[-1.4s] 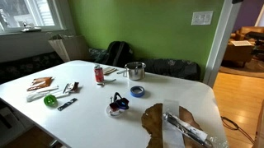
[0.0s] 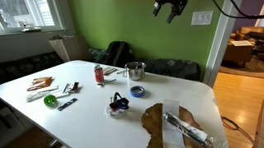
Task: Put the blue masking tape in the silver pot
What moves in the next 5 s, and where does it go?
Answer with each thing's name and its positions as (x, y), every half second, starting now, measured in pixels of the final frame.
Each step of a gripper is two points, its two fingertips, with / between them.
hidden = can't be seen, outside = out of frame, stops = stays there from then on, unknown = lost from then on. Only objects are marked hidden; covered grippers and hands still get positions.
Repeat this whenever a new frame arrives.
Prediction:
blue masking tape roll: (137, 91) (137, 91) (137, 91) (137, 91) (137, 91) (137, 91) (136, 91) (134, 90) (132, 90) (125, 79) (126, 59)
gripper: (167, 23)/(155, 17) (172, 46)/(159, 47) (171, 55)/(159, 56) (174, 59)/(162, 62) (173, 80)/(162, 85) (169, 82)/(158, 87) (157, 84)/(145, 85) (145, 91)/(136, 91) (138, 89)/(135, 89) (130, 81)/(129, 81) (131, 61)/(130, 60)

